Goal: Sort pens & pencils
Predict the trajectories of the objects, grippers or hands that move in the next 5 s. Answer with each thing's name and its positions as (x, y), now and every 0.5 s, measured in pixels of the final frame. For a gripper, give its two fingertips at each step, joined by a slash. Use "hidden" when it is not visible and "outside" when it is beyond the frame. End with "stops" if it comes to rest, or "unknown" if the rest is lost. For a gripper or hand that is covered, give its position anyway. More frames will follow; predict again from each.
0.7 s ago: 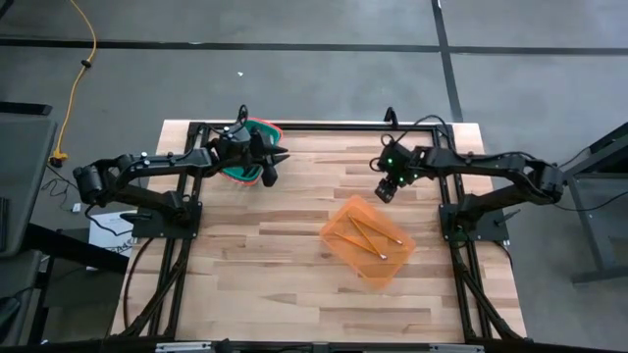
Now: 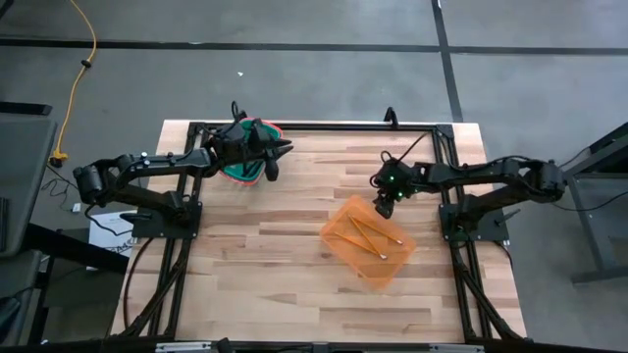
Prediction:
robot's left gripper: (292, 143)/(293, 146) (292, 139)/(294, 142) (282, 109)/(285, 112) (261, 83)/(264, 85) (269, 90)/(271, 91) (263, 85)/(265, 86) (260, 84)/(262, 84) (272, 93)/(273, 94) (283, 121)/(284, 123) (267, 142)/(267, 143) (239, 143)/(239, 143)
robot's right gripper: (372, 202)/(376, 194) (365, 204)/(367, 195) (364, 174)/(369, 165) (369, 119)/(375, 113) (384, 94)/(390, 85) (402, 118)/(406, 112) (410, 140)/(411, 137) (405, 154)/(405, 154) (402, 160)/(402, 160) stops

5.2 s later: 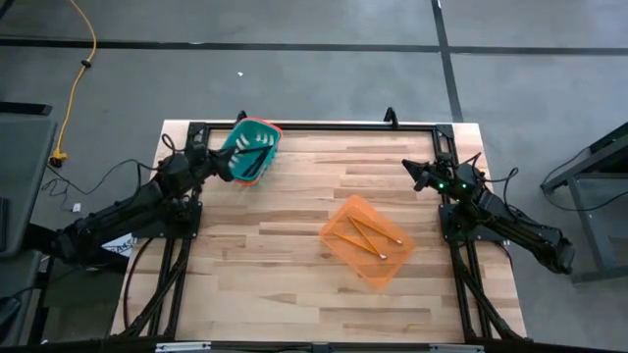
robot's left gripper: (236, 147)/(236, 147) (243, 163)/(243, 163) (247, 165)/(247, 165) (254, 178)/(254, 178) (255, 185)/(255, 185) stops

